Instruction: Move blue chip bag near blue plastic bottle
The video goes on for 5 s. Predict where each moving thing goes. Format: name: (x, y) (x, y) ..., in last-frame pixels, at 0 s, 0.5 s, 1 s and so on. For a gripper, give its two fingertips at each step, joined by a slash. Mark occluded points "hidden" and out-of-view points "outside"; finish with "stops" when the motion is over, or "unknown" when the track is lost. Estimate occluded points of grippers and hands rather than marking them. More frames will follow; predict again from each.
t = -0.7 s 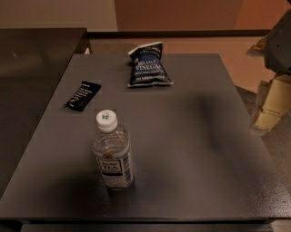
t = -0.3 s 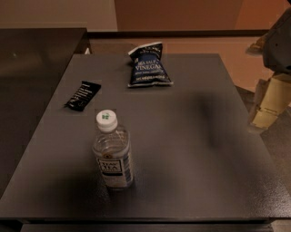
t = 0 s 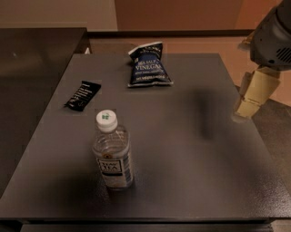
blue chip bag: (149, 66) (149, 66) (149, 66) (149, 66) (149, 66) (149, 66) (149, 66) (150, 66) (154, 65) (155, 69) (153, 82)
robot gripper: (237, 120)/(240, 47) (212, 102)/(226, 47) (190, 91)/(209, 48) (170, 84)/(191, 49) (158, 82)/(179, 52) (151, 83)/(172, 54) (144, 83)/(164, 57) (152, 80)/(155, 73) (159, 77)/(161, 73) (165, 81)/(165, 76) (168, 93)/(167, 87)

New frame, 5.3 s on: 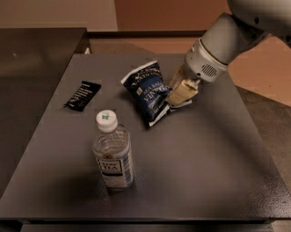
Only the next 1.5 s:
blue chip bag: (151, 93) (151, 107) (149, 118) (148, 124)
robot gripper: (169, 102)/(168, 95) (174, 117)/(172, 108) (174, 128)/(171, 118) (172, 134)/(170, 123)

